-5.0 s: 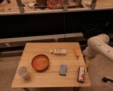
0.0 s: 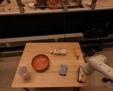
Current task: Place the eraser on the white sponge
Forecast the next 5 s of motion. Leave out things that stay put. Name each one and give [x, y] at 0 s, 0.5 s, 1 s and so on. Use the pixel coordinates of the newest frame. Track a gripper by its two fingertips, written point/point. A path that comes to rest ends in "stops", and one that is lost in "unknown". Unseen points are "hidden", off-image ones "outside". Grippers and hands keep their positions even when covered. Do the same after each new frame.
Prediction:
robot gripper: [84, 80]/[79, 68] [84, 81]/[79, 68] [84, 81]/[79, 69] [84, 81]/[79, 69] [83, 81]/[80, 71] [82, 79]/[81, 74] [82, 79]/[81, 73] [82, 77]/[81, 73] [82, 75]/[81, 73] [81, 73]/[81, 71] [81, 71]/[80, 69]

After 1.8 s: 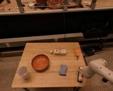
robot gripper: [84, 82]/[79, 69] [82, 79]/[81, 74] [82, 79]/[81, 74] [82, 78]/[81, 73] [82, 76]/[81, 73] [82, 74]/[81, 72] [81, 72]/[80, 70] [81, 71]/[79, 69] [81, 71]/[79, 69] stops

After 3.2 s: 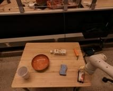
black eraser with white label: [81, 75] [81, 74] [81, 74] [80, 73] [80, 73] [80, 72] [80, 72] [80, 71] [79, 71] [79, 70] [79, 70]
robot gripper: [81, 71]/[80, 69] [81, 71]/[79, 69] [81, 71]/[79, 69] [81, 71]/[79, 68] [81, 71]/[78, 68] [81, 71]/[78, 68] [81, 71]/[78, 68] [82, 71]/[77, 68] [82, 70]/[77, 67] stops

